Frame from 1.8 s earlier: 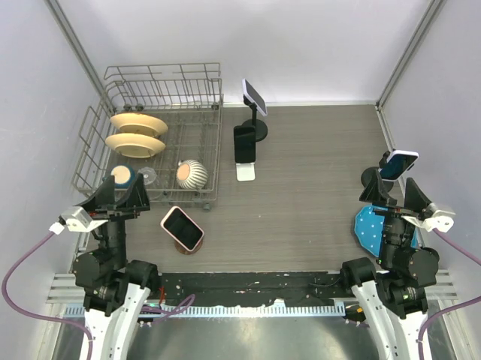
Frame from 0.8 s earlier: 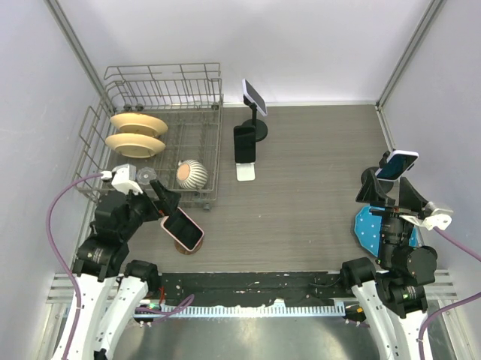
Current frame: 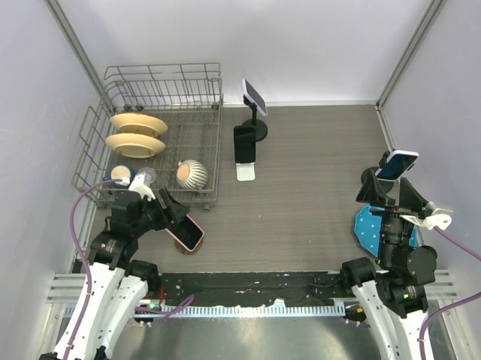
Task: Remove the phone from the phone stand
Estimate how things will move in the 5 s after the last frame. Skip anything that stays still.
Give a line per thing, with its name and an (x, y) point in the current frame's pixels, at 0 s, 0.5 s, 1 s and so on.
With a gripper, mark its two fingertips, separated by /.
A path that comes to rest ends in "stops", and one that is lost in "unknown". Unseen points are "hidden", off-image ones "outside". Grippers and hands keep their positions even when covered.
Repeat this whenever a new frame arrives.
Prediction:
pink-cased phone: (184, 229) (186, 227) (198, 217) (210, 206) (233, 200) (248, 202) (257, 205) (260, 206) (263, 210) (265, 216) (249, 213)
robot's left gripper: (173, 213)/(188, 208) (179, 212)/(185, 210) (178, 210)/(181, 209) (193, 191)/(195, 191) (230, 179)/(231, 179) (250, 182)/(251, 182) (254, 184)/(255, 184) (230, 171)/(243, 180) (162, 164)/(190, 168) (151, 172)/(180, 172) (149, 172)/(177, 172)
robot's right gripper: (371, 169)/(403, 176) (372, 169)/(404, 176) (368, 170)/(400, 175) (318, 171)/(345, 161) (289, 185)/(304, 172) (262, 199)/(268, 190) (256, 205)/(256, 202) (259, 206)/(260, 205) (275, 209)/(277, 210) (264, 215)/(266, 216) (243, 212)/(245, 213)

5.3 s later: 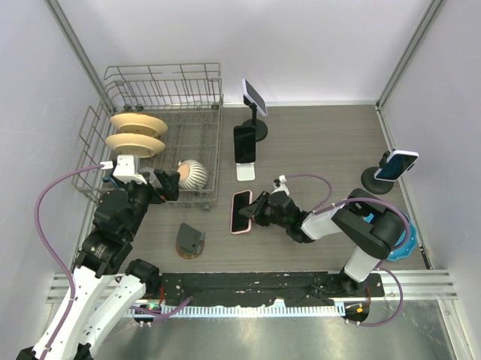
grey phone stand with round wooden base: (189, 241) (189, 241) (189, 241) (189, 241) (189, 241) (189, 241) (189, 241) (190, 244) (205, 236) (249, 197) (295, 149)
robot's right gripper: (240, 211)/(243, 213) (247, 217)/(254, 220) (254, 218)/(273, 220) (216, 227)/(232, 207) (186, 246)/(195, 220) (181, 248)/(191, 222) (180, 247)/(190, 222) (181, 249)/(189, 229) (191, 246)/(200, 225) (255, 189)/(274, 178) (296, 140)/(315, 140)

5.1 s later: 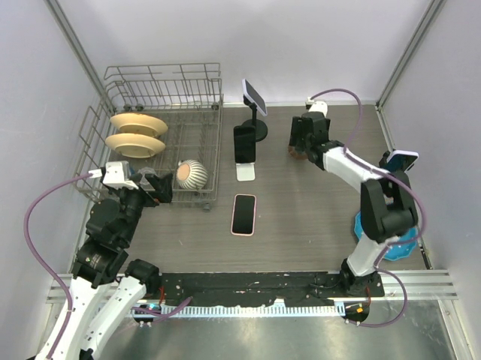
grey phone stand with round wooden base: (300, 143) (303, 115) stops
black phone: (244, 144) (244, 144) (244, 144) (244, 144) (244, 144) (244, 144) (244, 144) (244, 144) (244, 144) (253, 140) (269, 172)
robot's right gripper: (296, 136)/(315, 137) (298, 110)/(315, 112) (297, 112)/(317, 114) (298, 104)/(321, 107) (258, 130)/(282, 128) (235, 143)/(260, 140) (234, 139)/(258, 138) (235, 140)/(257, 139) (234, 140)/(255, 138) (243, 126)/(267, 126) (262, 169)/(286, 167)

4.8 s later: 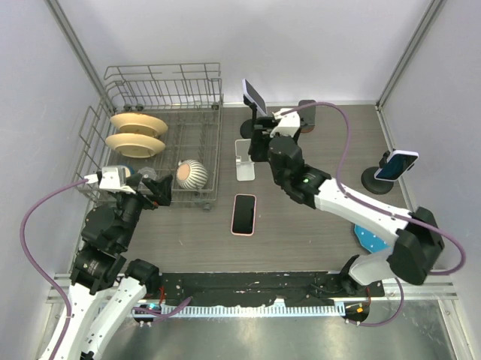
black phone: (262, 141) (277, 204) (275, 218) (274, 218) (273, 218) (273, 218) (272, 217) (270, 217) (267, 216) (263, 214) (260, 213)
robot's right gripper: (255, 135)/(279, 134) (267, 197)/(289, 195) (264, 213)/(285, 211) (264, 213)/(285, 211) (259, 205)/(282, 205) (279, 217)/(294, 221) (279, 225)/(287, 227) (278, 224)/(284, 226) (277, 216)/(283, 217) (271, 214)/(277, 215) (263, 213)/(271, 213)

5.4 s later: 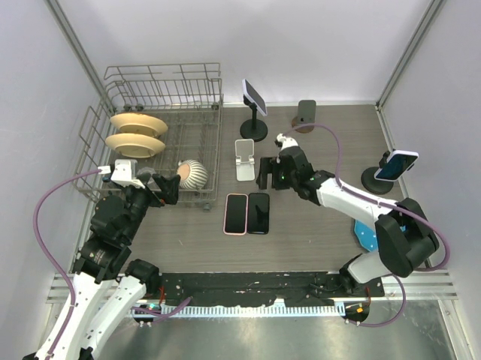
white folding phone stand: (245, 160) (245, 160) (239, 163) (271, 149) (310, 131) (337, 117) (337, 119) stops
robot's right gripper: (258, 181)/(279, 179) (239, 153)/(262, 151) (233, 151)/(254, 148) (246, 157)/(250, 156) (309, 133)/(313, 133) (354, 116)/(359, 118) (347, 118)/(351, 120) (338, 110)/(358, 118) (377, 90)/(406, 106) (395, 139)/(421, 158) (391, 154)/(406, 165)

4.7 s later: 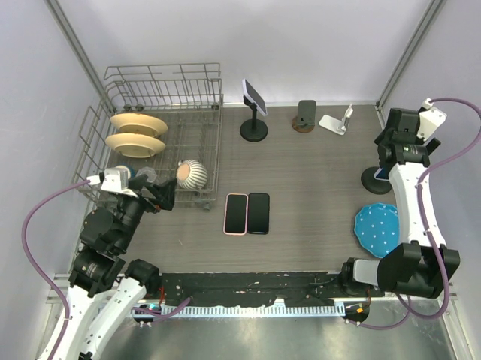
lavender-cased phone: (396, 166) (385, 167) (351, 171) (316, 175) (319, 185) (322, 192) stops
black round-base phone stand: (378, 175) (366, 177) (330, 183) (294, 190) (298, 203) (299, 209) stops
robot's left gripper: (148, 174)/(176, 177) (148, 174)/(175, 177) (149, 174)/(177, 177) (170, 174)/(195, 180) (223, 183)/(244, 197) (271, 184)/(290, 204) (298, 182)/(313, 204) (308, 192)/(313, 201) stops
robot's right gripper: (392, 143)/(415, 160) (395, 156)/(405, 162) (375, 156)/(378, 157) (311, 168)/(315, 168) (320, 182)/(324, 181) (323, 190)/(326, 190) (321, 190)/(325, 190) (320, 191)/(323, 190) (313, 185)/(332, 180) (309, 179)/(326, 177) (310, 179)/(320, 178)

